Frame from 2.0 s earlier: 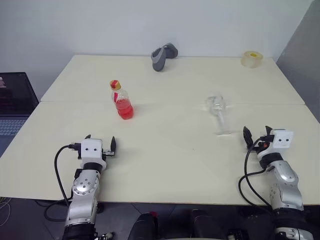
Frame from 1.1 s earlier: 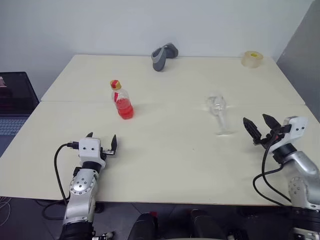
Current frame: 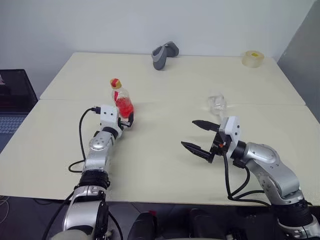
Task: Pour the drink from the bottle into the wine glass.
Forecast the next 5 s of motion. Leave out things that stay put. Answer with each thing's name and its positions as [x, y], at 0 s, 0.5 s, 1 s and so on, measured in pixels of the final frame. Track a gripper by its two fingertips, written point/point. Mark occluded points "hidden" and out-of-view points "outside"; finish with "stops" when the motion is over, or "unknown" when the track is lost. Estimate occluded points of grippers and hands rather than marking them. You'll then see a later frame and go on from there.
plastic bottle of red drink: [122, 101] [122, 101] [130, 105] [178, 137] [179, 139] stops
yellow and red bottle cap: [115, 85] [115, 85] [124, 88] [181, 121] [184, 124] [185, 126] stops
left gripper: [113, 108]/[133, 111] [114, 101]/[134, 104] [126, 102]/[138, 106] [179, 134]/[186, 145] [180, 136]/[186, 146] [180, 137]/[186, 147] [181, 137]/[185, 147] [182, 136]/[186, 146] stops
right gripper: [181, 142]/[192, 121] [177, 136]/[189, 116] [180, 141]/[191, 120] [183, 137]/[195, 116] [174, 134]/[185, 112] [178, 131]/[182, 118] [181, 133]/[181, 120] [178, 127]/[192, 104] [174, 133]/[189, 110] [178, 125]/[185, 118] [179, 130]/[181, 119]

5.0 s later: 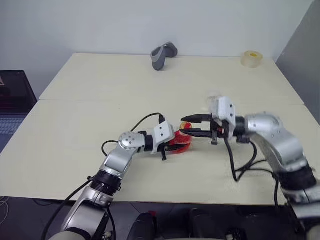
right gripper: [179, 130]/[181, 119] [185, 128]/[190, 107] [174, 125]/[189, 107] [176, 124]/[191, 107] [177, 125]/[191, 108] [178, 125]/[192, 109] [180, 138]/[192, 118] [182, 131]/[195, 113] [190, 125]/[205, 108] [183, 131]/[195, 113] [175, 131]/[183, 116]

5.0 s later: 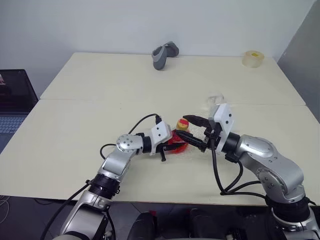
plastic bottle of red drink: [179, 138] [178, 138] [179, 137] [182, 133] [182, 134] [157, 112] [137, 103] [125, 100] [118, 99] stops
yellow and red bottle cap: [182, 125] [178, 124] [218, 109] [252, 145] [247, 151] [246, 149] hidden hidden hidden hidden [249, 149]
left gripper: [179, 134]/[186, 143] [179, 134]/[186, 143] [180, 134]/[186, 142] [183, 130]/[190, 138] [183, 130]/[190, 139] [154, 109]/[163, 115] [131, 103]/[144, 107] [117, 104]/[135, 107] [111, 108]/[131, 112] [136, 112]/[153, 122] [158, 115]/[172, 130]
right gripper: [175, 131]/[183, 116] [171, 125]/[177, 117] [211, 107]/[218, 102] [246, 142]/[254, 140] [238, 149]/[254, 145] [221, 145]/[237, 131] [191, 143]/[204, 124] [174, 144]/[186, 124] [171, 141]/[183, 122] [196, 121]/[208, 111] [215, 107]/[230, 104]

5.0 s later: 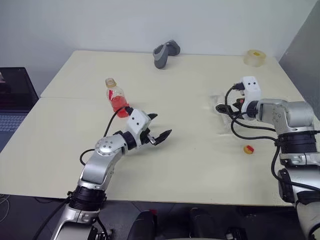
clear wine glass: [219, 112] [222, 112] [222, 112] [218, 106] [195, 97] [199, 98] [195, 107] [199, 113] [204, 121] stops
left gripper: [158, 115]/[172, 130] [162, 115]/[175, 130] [165, 115]/[178, 130] [165, 114]/[178, 130] [159, 113]/[174, 128] [159, 109]/[174, 124] [167, 121]/[176, 139] [166, 126]/[174, 145] [166, 125]/[174, 143] [168, 124]/[175, 146] [160, 115]/[172, 136]
right gripper: [215, 107]/[230, 104] [218, 110]/[231, 106] [218, 121]/[227, 115] [219, 113]/[225, 109] [191, 105]/[197, 103] [194, 106]/[201, 107] [190, 116]/[198, 116] [190, 122]/[202, 122] [188, 130]/[205, 119] [192, 138]/[207, 125] [194, 145]/[208, 130]

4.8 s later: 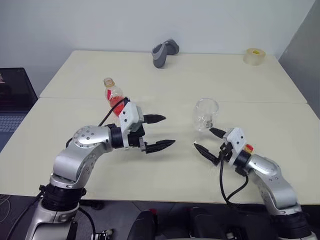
plastic bottle of red drink: [117, 99] [117, 99] [117, 99] [117, 99] [117, 99] [118, 99] [138, 90] [165, 86] [183, 86] [190, 82] [191, 79]
left gripper: [166, 118]/[175, 140] [151, 111]/[166, 129] [125, 110]/[145, 119] [106, 108]/[128, 111] [107, 101]/[127, 103] [111, 98]/[126, 100] [133, 89]/[144, 93] [160, 82]/[167, 90] [182, 78]/[181, 89] [192, 73]/[187, 84] [193, 69]/[189, 80]
right gripper: [194, 143]/[209, 129] [193, 149]/[206, 132] [191, 151]/[204, 131] [188, 151]/[200, 129] [185, 149]/[197, 127] [185, 147]/[197, 125] [196, 150]/[212, 129] [209, 139]/[229, 123] [207, 132]/[229, 116] [205, 133]/[226, 117] [206, 133]/[226, 117]

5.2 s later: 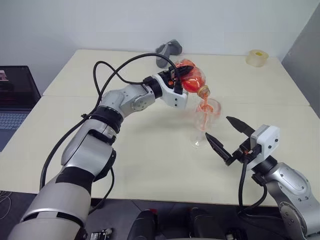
plastic bottle of red drink: [191, 77] [190, 76] [191, 76] [192, 77] [193, 77] [197, 79] [164, 79] [136, 84] [119, 98] stops
left gripper: [194, 67]/[189, 79] [193, 65]/[189, 77] [193, 65]/[189, 77] [194, 65]/[190, 77] [195, 65]/[190, 77] [198, 67]/[194, 80] [162, 74]/[167, 81] [130, 86]/[142, 89] [113, 97]/[125, 100] [108, 105]/[127, 107] [106, 118]/[129, 119]
right gripper: [206, 133]/[226, 117] [203, 134]/[224, 118] [204, 133]/[224, 118] [205, 133]/[225, 118] [202, 133]/[223, 118] [202, 134]/[222, 119] [197, 145]/[214, 124] [191, 150]/[205, 126] [183, 150]/[194, 125] [184, 160]/[194, 134] [209, 150]/[224, 135]

